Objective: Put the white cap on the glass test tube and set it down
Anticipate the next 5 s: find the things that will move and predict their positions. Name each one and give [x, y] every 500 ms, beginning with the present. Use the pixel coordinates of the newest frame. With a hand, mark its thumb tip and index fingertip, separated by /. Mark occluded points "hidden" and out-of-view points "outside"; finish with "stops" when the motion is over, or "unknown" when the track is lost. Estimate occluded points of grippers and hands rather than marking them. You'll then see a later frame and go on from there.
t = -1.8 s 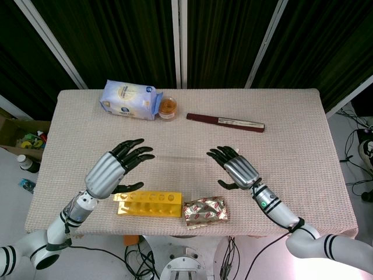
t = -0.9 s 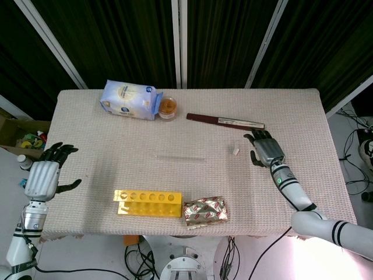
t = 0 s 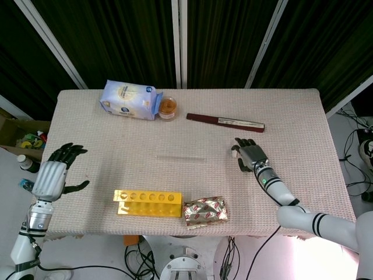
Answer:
white cap: [234, 153] [235, 157] [237, 156] [237, 156] [237, 156] [237, 156] [237, 155] [258, 144] [269, 146] stops
left robot hand: [89, 181]/[87, 150] [89, 182]/[87, 152] [89, 183]/[87, 152] [89, 183]/[87, 153] [89, 184]/[87, 153] [90, 183]/[88, 153] [90, 183]/[89, 152] [121, 166]/[128, 143] [168, 167]/[175, 152] [179, 163]/[183, 153] [183, 162]/[186, 154]
right robot hand: [240, 159]/[232, 149] [241, 168]/[232, 157] [246, 169]/[238, 157] [243, 165]/[237, 152] [240, 162]/[237, 149] [239, 159]/[237, 152] [238, 158]/[237, 152] [261, 148]/[259, 140] [272, 149]/[271, 142] stops

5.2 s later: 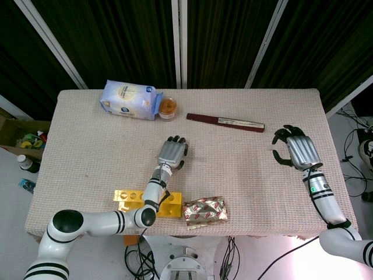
white cap: [271, 147] [272, 148] [251, 143] [230, 140] [220, 142] [214, 143] [212, 143] [212, 143] [213, 148] [204, 152] [201, 151]
glass test tube: [181, 157] [181, 155] [181, 154] [186, 154] [191, 154] [192, 154] [190, 152] [190, 150] [190, 149] [182, 152] [179, 148]
left robot hand: [183, 162]/[185, 155] [182, 157]/[184, 152] [185, 156]/[185, 151] [192, 156]/[190, 151] [197, 155]/[196, 150] [198, 154]/[197, 149] [196, 153]/[195, 148] [195, 152]/[194, 148] [193, 153]/[191, 149] [184, 154]/[183, 149] [179, 152]/[185, 138]
right robot hand: [274, 150]/[273, 143] [274, 151]/[274, 144] [254, 146]/[252, 138] [233, 144]/[230, 136] [223, 145]/[221, 138] [218, 145]/[216, 138] [217, 146]/[213, 138] [217, 147]/[211, 135] [222, 153]/[216, 126] [248, 152]/[246, 122] [267, 154]/[269, 125]

